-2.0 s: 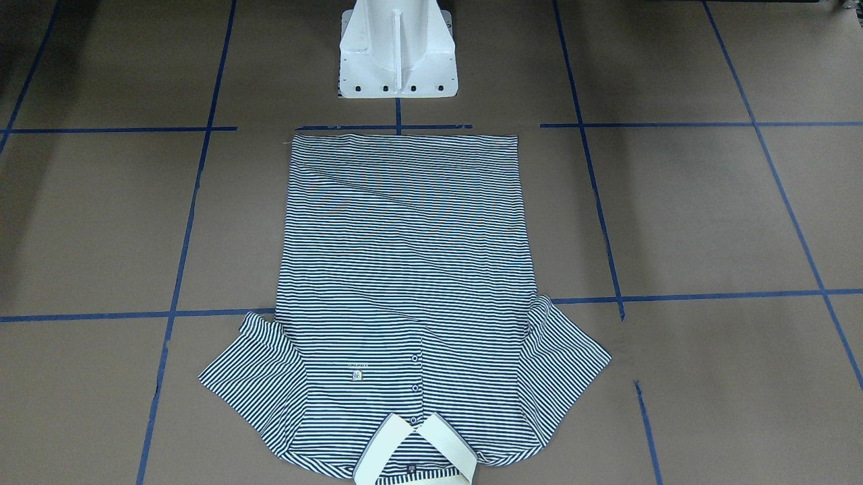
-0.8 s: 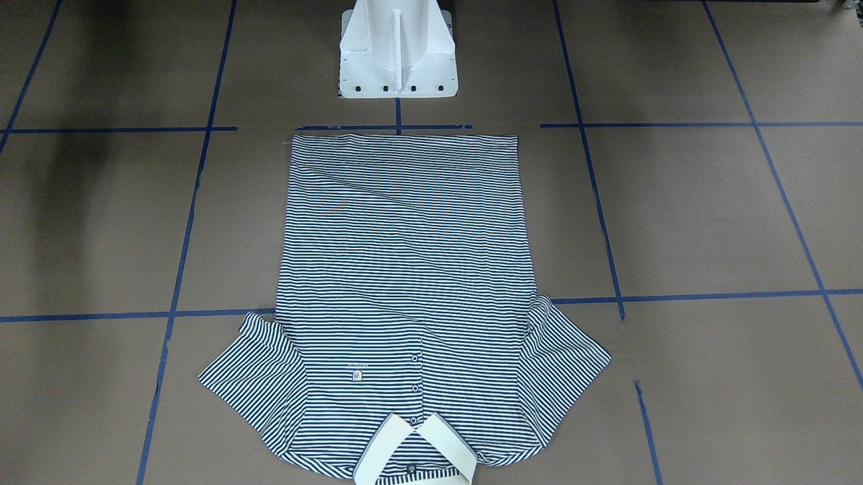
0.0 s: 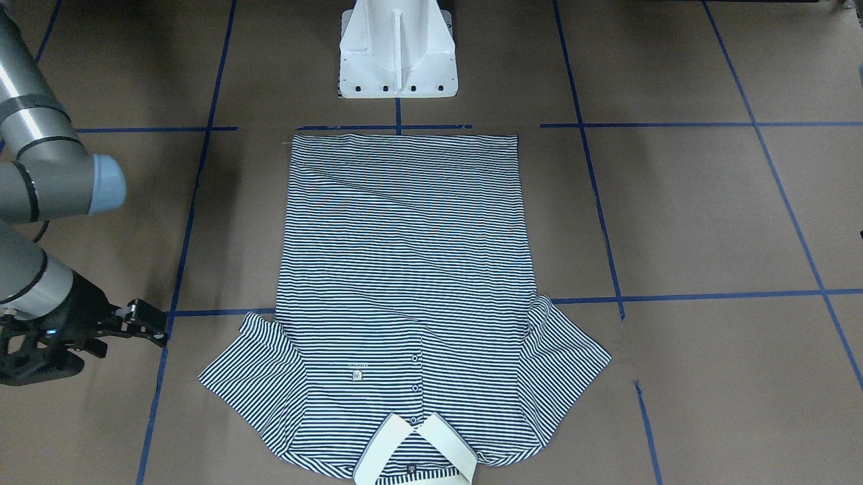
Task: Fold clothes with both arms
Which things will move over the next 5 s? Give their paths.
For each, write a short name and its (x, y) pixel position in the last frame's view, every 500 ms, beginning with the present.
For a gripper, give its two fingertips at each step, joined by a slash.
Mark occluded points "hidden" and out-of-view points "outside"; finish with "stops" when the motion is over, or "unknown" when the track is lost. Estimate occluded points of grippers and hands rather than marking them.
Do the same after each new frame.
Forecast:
robot's right gripper: (163, 346)/(105, 357) (224, 367)/(168, 373) (234, 373)/(181, 377) (228, 376)/(179, 379) (215, 380)/(199, 381) (215, 380)/(214, 380) (256, 363)/(255, 364) (318, 364)/(317, 364) (359, 363)/(358, 363) (375, 364)/(341, 370) (356, 371)/(298, 379)

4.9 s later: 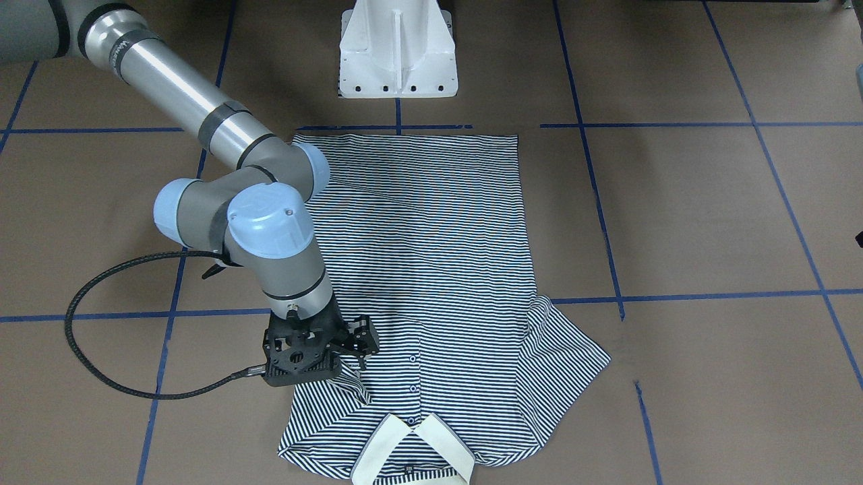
robot's left gripper: outside/(861, 246) outside/(861, 244) outside/(861, 243) outside/(861, 243) outside/(861, 244) outside/(861, 244) outside/(838, 251) (757, 294)/(702, 292) (649, 333)/(602, 340) (623, 351)/(577, 358) (619, 360)/(576, 367)
robot's right gripper: (365, 371)/(307, 379) (328, 367)/(272, 373) (323, 359)/(275, 365) (309, 359)/(305, 359) (324, 348)/(322, 348) (358, 320)/(340, 324) (391, 296)/(342, 310) (362, 286)/(306, 289) (255, 266)/(191, 269) (223, 260)/(158, 264) (224, 259)/(159, 264)

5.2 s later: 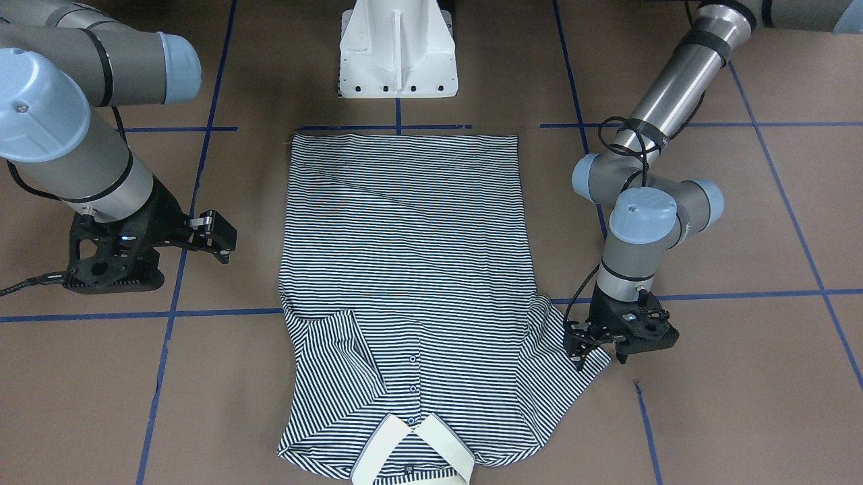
robot's left gripper: (618, 361)/(577, 367) (609, 365)/(582, 368) (578, 357)/(577, 357) (510, 370)/(509, 370) (481, 385)/(472, 388) (481, 367)/(437, 374) (506, 295)/(456, 299) (543, 232)/(493, 232) (550, 224)/(500, 224) stops
robot's right gripper: (225, 259)/(159, 263) (227, 259)/(161, 263) (226, 259)/(162, 263) (225, 259)/(160, 263) (229, 257)/(165, 261) (234, 254)/(171, 257) (262, 215)/(208, 216) (316, 163)/(273, 161) (327, 147)/(286, 143) stops

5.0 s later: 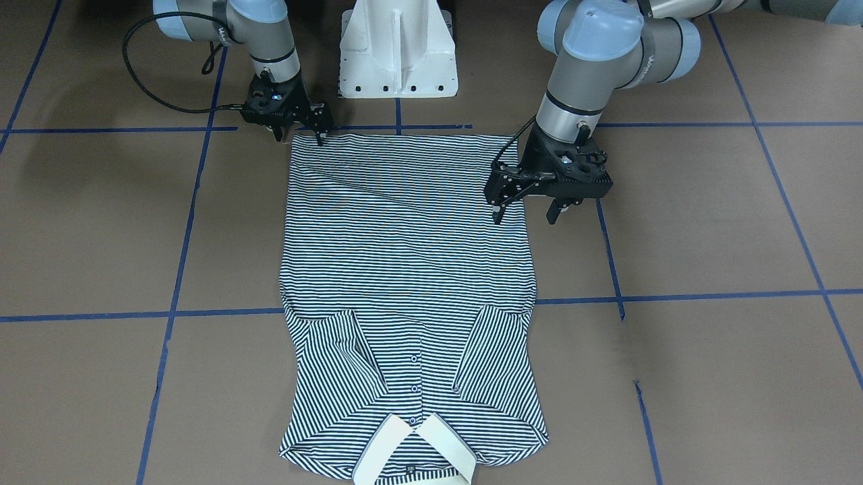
striped polo shirt: (409, 311) (409, 311) (409, 311) (409, 311) (409, 311) (409, 311) (409, 311) (409, 311) (409, 308) (410, 304) (404, 259)
robot's left gripper: (547, 222)/(497, 222) (546, 223)/(496, 222) (546, 222)/(496, 222) (538, 192)/(495, 197) (531, 145)/(494, 154) (525, 136)/(490, 147) (527, 139)/(493, 151) (526, 140)/(496, 151) (510, 145)/(507, 146) (506, 134)/(505, 134) (495, 96)/(494, 96)
robot's right gripper: (323, 147)/(284, 143) (312, 149)/(292, 147) (300, 146)/(299, 146) (299, 139)/(298, 139) (301, 138)/(301, 137) (303, 137)/(302, 137) (304, 137)/(303, 137) (304, 137)/(303, 137) (304, 136)/(303, 136) (301, 134)/(301, 134) (294, 101)/(293, 101)

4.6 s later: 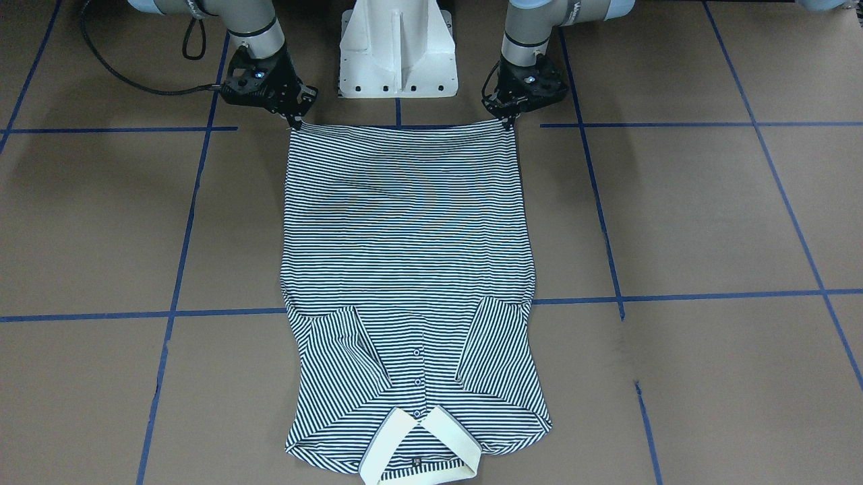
striped polo shirt: (410, 303) (402, 244) (398, 210) (402, 230) (404, 250) (405, 270) (405, 273) stops
robot's left gripper: (506, 128)/(505, 128) (490, 77)/(489, 78) (486, 29)/(485, 29) (492, 71)/(491, 71) (516, 142)/(515, 142) (537, 233)/(536, 233) (557, 290)/(556, 291) (556, 300)/(555, 301) (540, 295)/(539, 295) (550, 292)/(528, 296) (585, 289)/(539, 300)
robot's right gripper: (300, 131)/(299, 131) (291, 84)/(290, 84) (272, 42)/(271, 42) (283, 107)/(282, 107) (270, 202)/(269, 202) (282, 291)/(281, 291) (278, 344)/(277, 344) (278, 348)/(277, 348) (282, 346)/(281, 346) (299, 335)/(267, 342) (310, 295)/(257, 306)

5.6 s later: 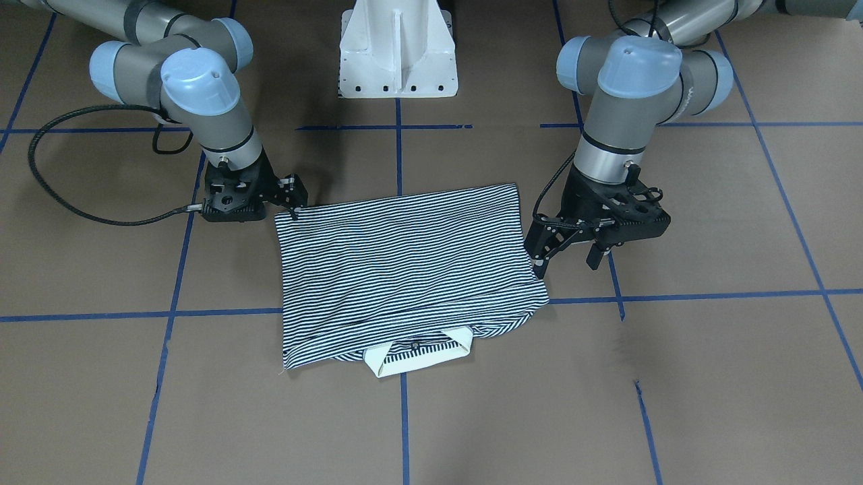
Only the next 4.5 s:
striped polo shirt: (406, 278) (406, 278) (406, 278) (405, 277) (393, 265) (364, 235) (335, 205) (330, 199) stops
robot's left gripper: (588, 269)/(539, 276) (582, 264)/(533, 272) (579, 262)/(530, 270) (579, 262)/(530, 270) (578, 262)/(529, 269) (569, 257)/(520, 263) (548, 242)/(499, 246) (515, 213)/(470, 218) (470, 154)/(436, 166) (466, 147)/(435, 160)
robot's right gripper: (296, 221)/(247, 223) (302, 214)/(255, 215) (301, 218)/(259, 220) (292, 220)/(277, 221) (289, 217)/(287, 217) (263, 172)/(261, 172) (252, 113)/(250, 113) (271, 97)/(235, 96) (290, 108)/(245, 108) (292, 112)/(247, 112)

